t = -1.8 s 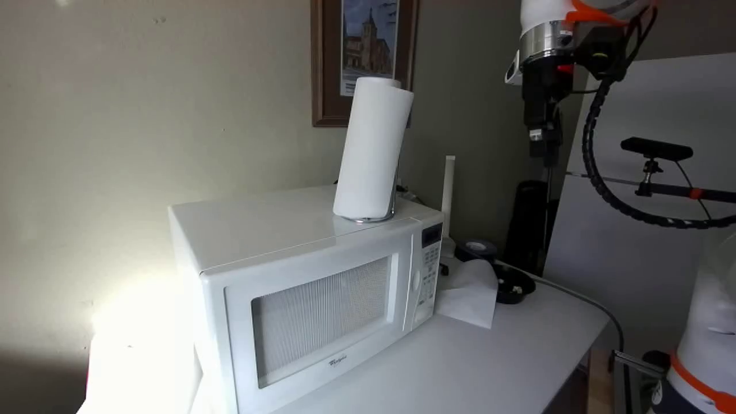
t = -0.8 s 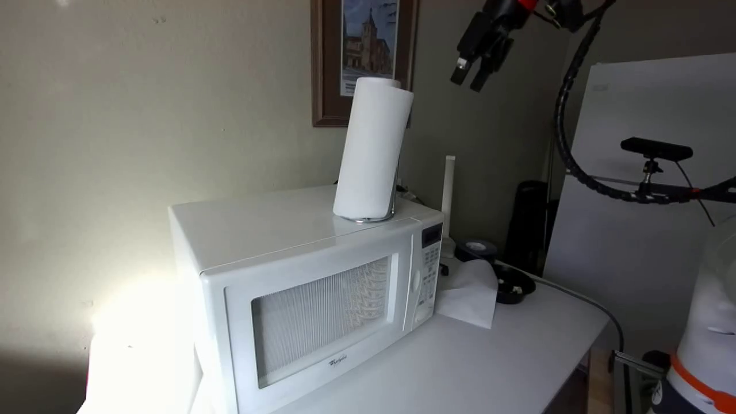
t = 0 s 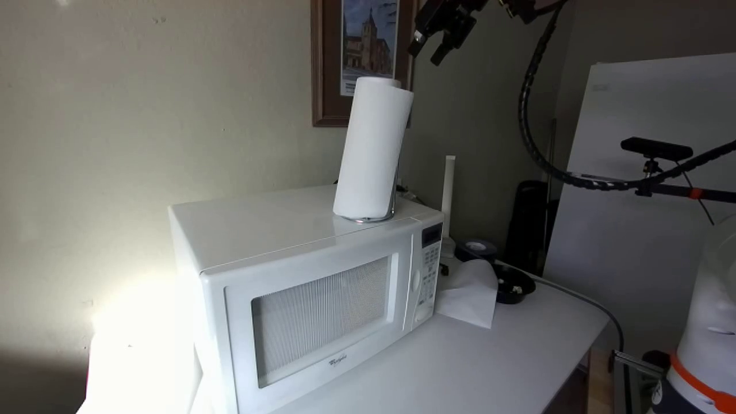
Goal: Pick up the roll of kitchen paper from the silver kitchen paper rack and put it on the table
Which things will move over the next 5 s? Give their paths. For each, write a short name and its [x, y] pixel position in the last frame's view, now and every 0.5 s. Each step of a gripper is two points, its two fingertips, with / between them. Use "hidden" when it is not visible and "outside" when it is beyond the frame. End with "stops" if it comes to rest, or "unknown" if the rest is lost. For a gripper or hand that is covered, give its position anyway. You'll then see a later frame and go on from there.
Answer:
white kitchen paper roll: [371, 148] [371, 148] [371, 148] [371, 148] [372, 148] [374, 148] [376, 147] [373, 146] [373, 142] [371, 132] [371, 108]
gripper: [433, 64]/[412, 56] [419, 71]/[397, 64] [410, 81]/[388, 75] [407, 85]/[385, 79] [406, 85]/[384, 79] [404, 88]/[382, 81] [397, 92]/[383, 88] [390, 92]/[387, 91] [389, 90]/[386, 89] [383, 71]/[380, 69] [383, 46]/[380, 44]

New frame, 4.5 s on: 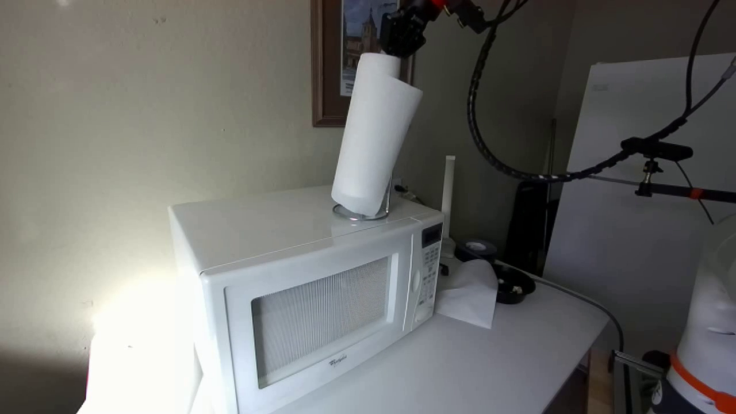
white kitchen paper roll: [371, 133] [371, 109] [370, 85] [372, 59] [374, 35] [373, 22] [371, 10] [389, 7] [406, 4] [424, 3] [452, 36]
gripper: [383, 72]/[380, 71] [383, 48]/[379, 46] [387, 15]/[384, 13] outside outside outside outside outside outside outside outside

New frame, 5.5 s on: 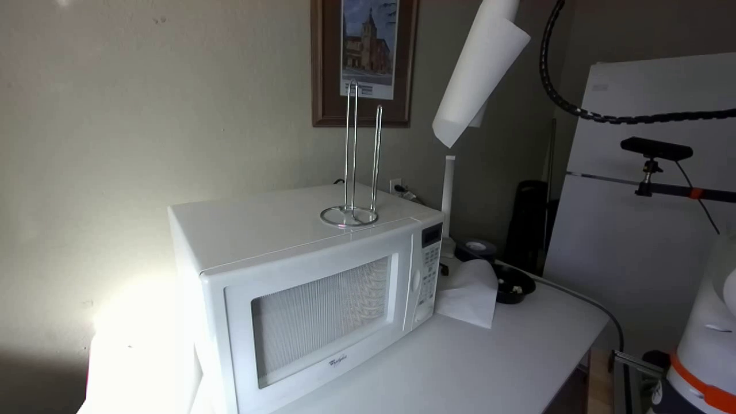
white kitchen paper roll: [478, 67] [462, 108] [446, 149] [441, 169] [435, 188] [432, 208] [436, 226] [435, 235] [431, 241] stops
gripper: [506, 14]/[502, 12] [489, 72]/[485, 71] [468, 106]/[465, 105] [469, 109]/[465, 108] [453, 143]/[450, 142] [447, 169]/[444, 168] [451, 188]/[448, 188] [449, 197]/[446, 197] [447, 206]/[444, 206] stops

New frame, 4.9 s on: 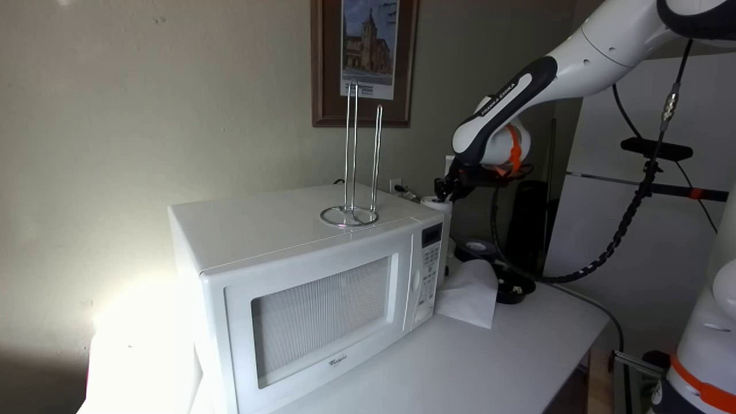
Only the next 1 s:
gripper: [449, 207]/[439, 207] [455, 199]/[433, 199] [458, 181]/[435, 180]

